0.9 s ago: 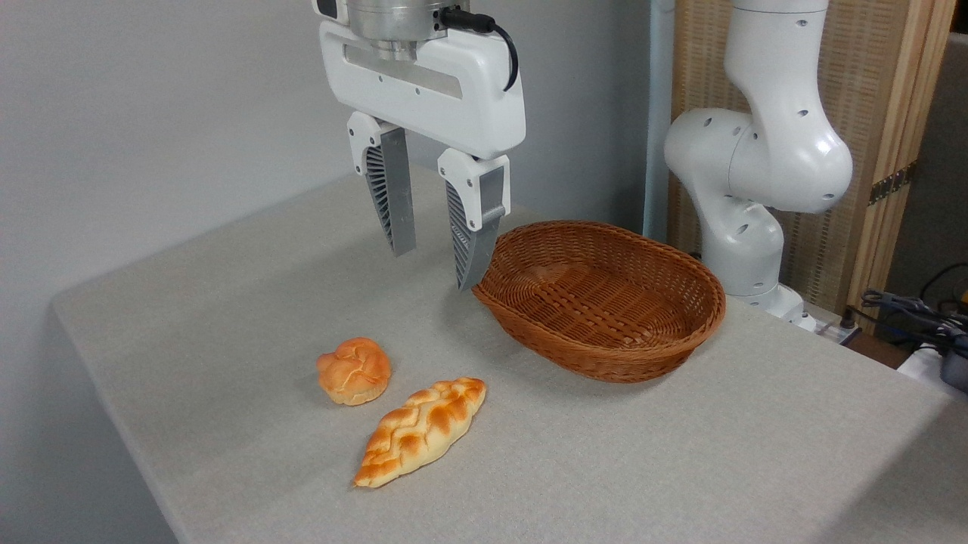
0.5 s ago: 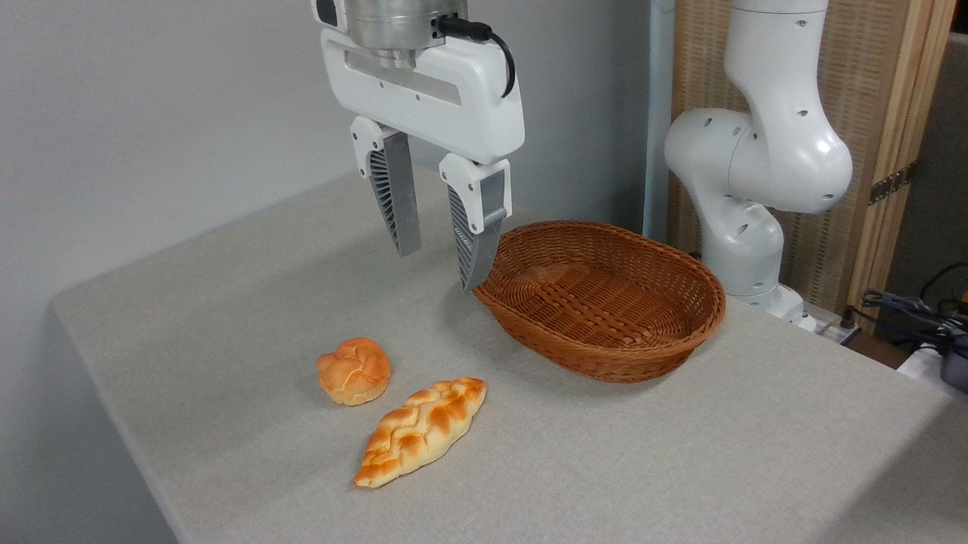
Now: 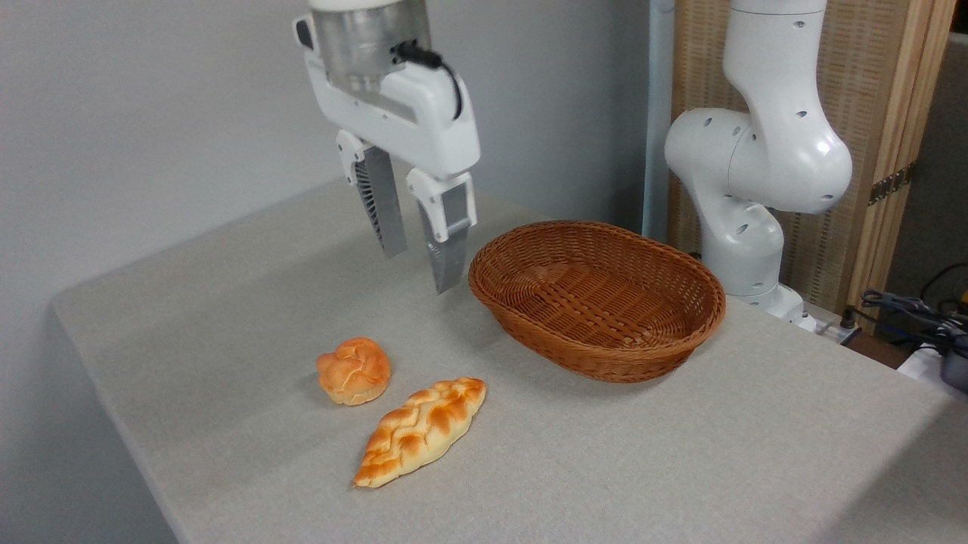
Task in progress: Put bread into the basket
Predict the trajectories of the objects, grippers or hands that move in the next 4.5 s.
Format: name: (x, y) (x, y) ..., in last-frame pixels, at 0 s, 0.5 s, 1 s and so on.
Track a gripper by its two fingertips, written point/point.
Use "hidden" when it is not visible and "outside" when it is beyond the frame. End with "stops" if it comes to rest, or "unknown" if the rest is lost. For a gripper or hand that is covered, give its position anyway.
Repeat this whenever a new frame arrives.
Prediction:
round bread roll: (354, 372) (354, 372) (354, 372) (353, 371) (366, 353) (440, 322) (515, 291) (563, 273) stops
robot gripper: (395, 254)/(448, 290) (365, 308)/(404, 342) (343, 355)/(370, 387) (346, 361)/(365, 381) (359, 341)/(376, 360) (435, 309)/(447, 326) (511, 276)/(518, 292) (558, 255)/(563, 275) (475, 219)/(499, 251) (390, 217)/(435, 256)

